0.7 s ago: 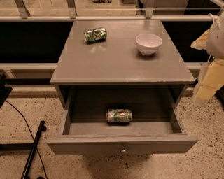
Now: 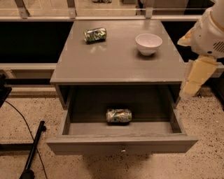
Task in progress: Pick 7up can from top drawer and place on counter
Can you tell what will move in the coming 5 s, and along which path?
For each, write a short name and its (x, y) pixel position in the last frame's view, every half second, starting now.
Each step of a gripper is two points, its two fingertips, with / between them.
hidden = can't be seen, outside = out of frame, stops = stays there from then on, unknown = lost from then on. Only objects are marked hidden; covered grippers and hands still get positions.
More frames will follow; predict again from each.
robot gripper with yellow fingers: (184, 97)/(178, 43) (175, 99)/(169, 47) (167, 100)/(161, 51) (159, 105)/(153, 62) (148, 113)/(142, 81) (139, 117)/(133, 92) (135, 117)/(129, 94) (130, 118)/(125, 96) (127, 119)/(122, 99) (126, 121)/(121, 103) (125, 124)/(121, 106)

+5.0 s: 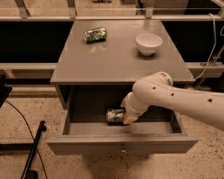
silver 7up can: (119, 116) (118, 117) (118, 118) (118, 119) (118, 113) (118, 102) (117, 92) (121, 79) (125, 72) (129, 69) (130, 66)
robot gripper with yellow fingers: (125, 124)/(121, 106) (124, 126)/(120, 108) (124, 126)/(120, 110) (123, 126)/(120, 111) (124, 119)/(120, 104) (124, 108)/(120, 93) (124, 98)/(118, 81) (127, 86)/(122, 69) (131, 78)/(127, 62) (133, 75)/(130, 60) (133, 73)/(132, 58)

